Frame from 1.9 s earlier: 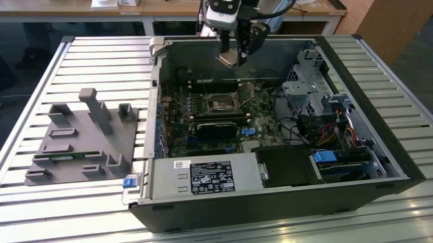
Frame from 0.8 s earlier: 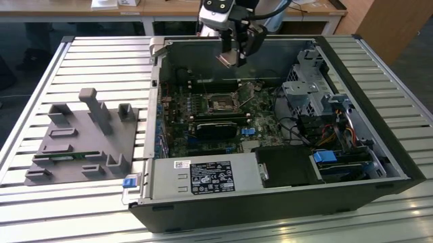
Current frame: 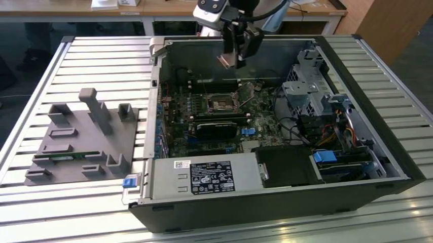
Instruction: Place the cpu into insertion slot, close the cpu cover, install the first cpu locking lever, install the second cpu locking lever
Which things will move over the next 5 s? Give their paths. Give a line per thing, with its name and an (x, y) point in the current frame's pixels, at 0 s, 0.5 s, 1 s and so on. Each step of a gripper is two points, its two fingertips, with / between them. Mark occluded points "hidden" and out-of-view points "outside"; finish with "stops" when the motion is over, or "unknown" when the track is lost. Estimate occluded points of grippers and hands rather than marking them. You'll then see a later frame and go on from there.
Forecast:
silver CPU chip: (229, 59) (229, 60) (228, 60) (228, 61) (228, 61) (227, 62) (227, 63) (226, 63) (225, 65) (225, 68) (224, 71)
gripper: (239, 72)/(228, 60) (238, 73)/(229, 61) (237, 74)/(230, 61) (237, 74)/(230, 61) (236, 75)/(230, 61) (235, 76)/(230, 62) (234, 77)/(229, 63) (233, 77)/(228, 64) (232, 78)/(228, 65) (231, 80)/(227, 67) (231, 83)/(227, 69)

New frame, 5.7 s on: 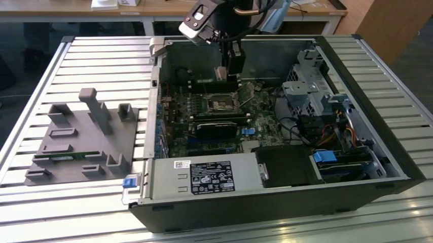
silver CPU chip: (224, 74) (224, 75) (224, 75) (224, 76) (224, 77) (223, 79) (223, 80) (223, 81) stops
gripper: (230, 86)/(226, 72) (230, 87)/(226, 73) (230, 88)/(226, 74) (230, 89)/(226, 75) (229, 90)/(226, 76) (229, 91)/(226, 78) (229, 92)/(226, 79) stops

